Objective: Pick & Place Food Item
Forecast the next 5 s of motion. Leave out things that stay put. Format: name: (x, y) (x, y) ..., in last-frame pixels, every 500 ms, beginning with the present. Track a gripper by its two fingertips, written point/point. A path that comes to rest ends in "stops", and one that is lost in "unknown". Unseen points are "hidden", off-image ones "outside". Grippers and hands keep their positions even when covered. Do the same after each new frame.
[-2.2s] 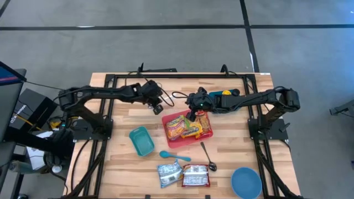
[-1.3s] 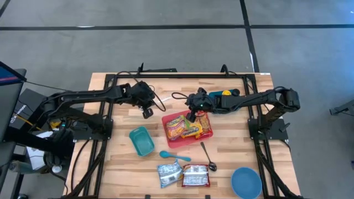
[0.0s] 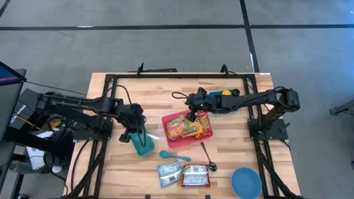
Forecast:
clear plastic spoon: (147, 134) (149, 138) (147, 140) (146, 142) stops
robot's left gripper: (142, 133)/(142, 133) (144, 136)/(144, 137) (143, 141)/(143, 141) (142, 140)/(142, 141) (142, 141)/(142, 142) (142, 142)/(142, 142) (143, 143)/(143, 143) (143, 142)/(142, 144) (144, 142)/(143, 144) (149, 142)/(148, 143) (155, 135)/(154, 137)

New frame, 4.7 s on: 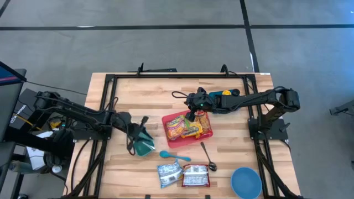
robot's left gripper: (153, 140)/(152, 142) (153, 131)/(152, 133) (159, 116)/(159, 118) (159, 109)/(159, 110) (157, 103)/(158, 104) stops
robot's right gripper: (184, 103)/(184, 103) (184, 103)/(184, 103) (184, 102)/(184, 102) (184, 102)/(184, 102) (183, 104)/(183, 104) (181, 109)/(181, 109) (177, 121)/(177, 121) (177, 131)/(177, 131) (186, 132)/(186, 132) (200, 142)/(200, 142) (206, 147)/(206, 147)

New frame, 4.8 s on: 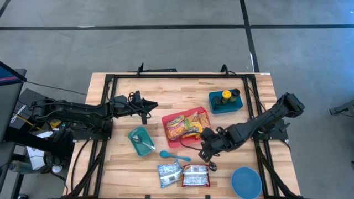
robot's right gripper: (204, 145)/(204, 145) (206, 151)/(206, 151) (208, 155)/(208, 155) (208, 155)/(208, 155) (208, 154)/(208, 154) (210, 157)/(210, 157) (209, 157)/(209, 157) (210, 157)/(210, 157) (209, 156)/(209, 156) (210, 158)/(210, 158) (206, 158)/(209, 156)

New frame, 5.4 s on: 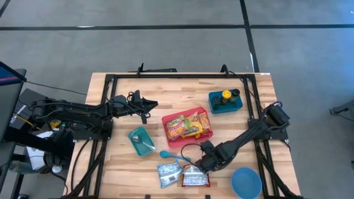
black spoon: (209, 158) (209, 158) (209, 158) (208, 158) (207, 158) (205, 157) (203, 155) (199, 150) (197, 141) (196, 126) (193, 115)
robot's right gripper: (206, 159)/(209, 157) (207, 160)/(210, 158) (208, 160)/(210, 158) (209, 159)/(209, 159) (210, 158)/(210, 158) (211, 156)/(211, 156) (206, 155)/(206, 155) (198, 149)/(199, 149) (196, 140)/(196, 140) (195, 125)/(195, 125) (195, 110)/(195, 110)

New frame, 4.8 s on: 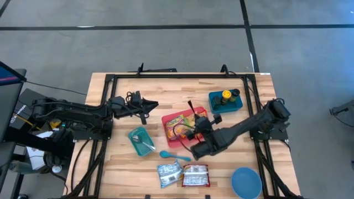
black spoon: (196, 117) (189, 113) (176, 120) (175, 112) (173, 104) (172, 96) (172, 86) stops
robot's left gripper: (158, 102)/(158, 104) (158, 103)/(158, 104) (158, 105)/(158, 107) (157, 107)/(158, 109) (158, 107)/(158, 108) (155, 100)/(156, 101) (153, 96)/(154, 97) (160, 100)/(161, 101) (170, 106)/(171, 107) (168, 101)/(170, 103) (169, 100)/(172, 102)
robot's right gripper: (195, 115)/(195, 115) (189, 112)/(189, 112) (176, 120)/(176, 119) (173, 122)/(173, 122) (173, 113)/(173, 113) (172, 95)/(172, 95) (172, 85)/(172, 85) (172, 87)/(172, 87) stops

